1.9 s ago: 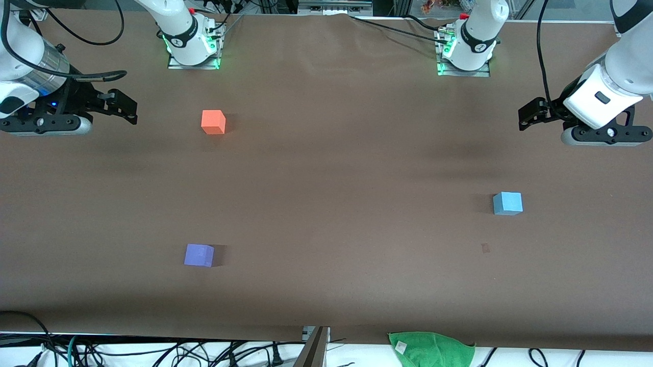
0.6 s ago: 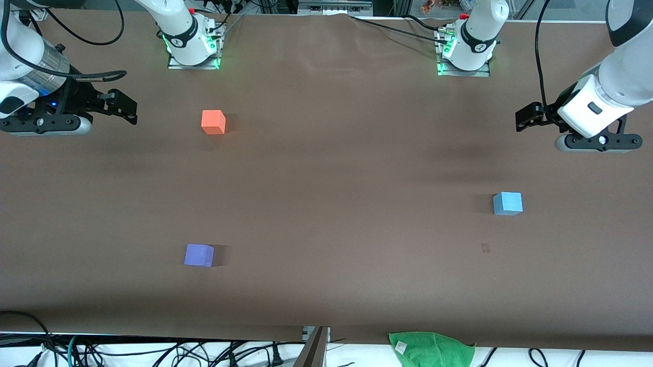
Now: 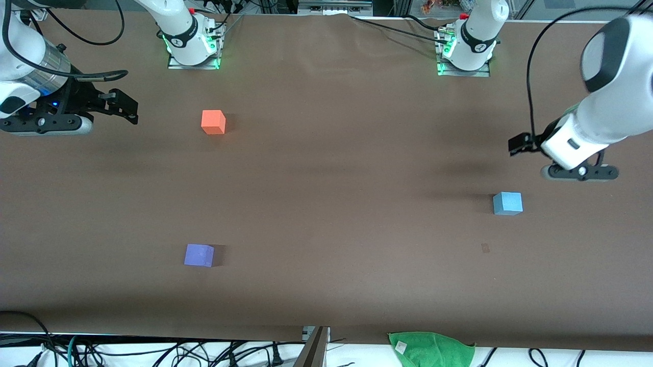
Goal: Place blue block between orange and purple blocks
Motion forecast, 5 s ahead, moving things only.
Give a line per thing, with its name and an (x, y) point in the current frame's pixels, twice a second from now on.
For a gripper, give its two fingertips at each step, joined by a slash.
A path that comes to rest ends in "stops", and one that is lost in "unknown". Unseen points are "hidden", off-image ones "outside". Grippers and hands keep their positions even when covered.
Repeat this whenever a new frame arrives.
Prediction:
light blue block: (508, 203) (508, 203) (508, 203) (508, 203) (508, 203) (499, 200) hidden hidden hidden (334, 192) (334, 192)
robot's left gripper: (512, 152)/(549, 153) (510, 190)/(542, 192) (495, 205)/(523, 208) (498, 204)/(525, 207) (495, 202)/(519, 205) (498, 204)/(516, 207) (431, 186)/(449, 191) (337, 184)/(354, 187) (324, 188)/(342, 191) (323, 182)/(353, 186) (407, 167)/(443, 171)
robot's right gripper: (95, 122)/(135, 121) (96, 121)/(136, 120) (96, 122)/(136, 121) (96, 123)/(136, 121) (96, 123)/(136, 121) (96, 123)/(136, 122) (95, 123)/(135, 122) (94, 127)/(135, 126) (96, 132)/(136, 132) (108, 140)/(146, 139) (157, 158)/(190, 155)

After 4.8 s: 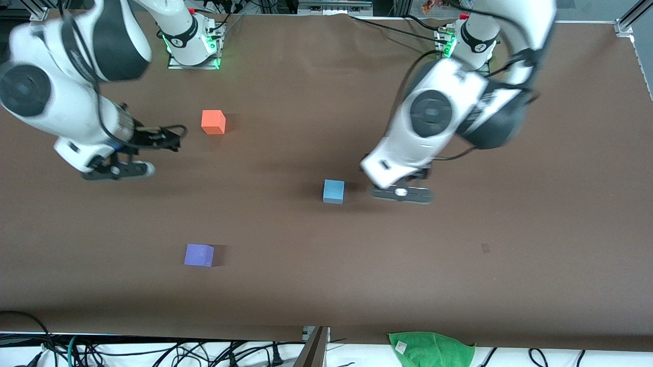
light blue block: (334, 192) (334, 192) (334, 192) (334, 192) (334, 192) (333, 192) (298, 194) (247, 194) (234, 190) (222, 185) (210, 181)
robot's left gripper: (368, 173)/(402, 177) (427, 158)/(464, 161) (434, 144)/(472, 148) (502, 138)/(543, 137) (538, 136)/(578, 137) (534, 133)/(575, 135) stops
robot's right gripper: (137, 150)/(172, 147) (206, 169)/(237, 168) (300, 180)/(328, 183) (320, 190)/(347, 195) (321, 188)/(347, 192) (324, 191)/(340, 195) (297, 197)/(314, 200) (233, 190)/(251, 190) (196, 180)/(213, 180) (201, 180)/(218, 180) (194, 181)/(220, 182)

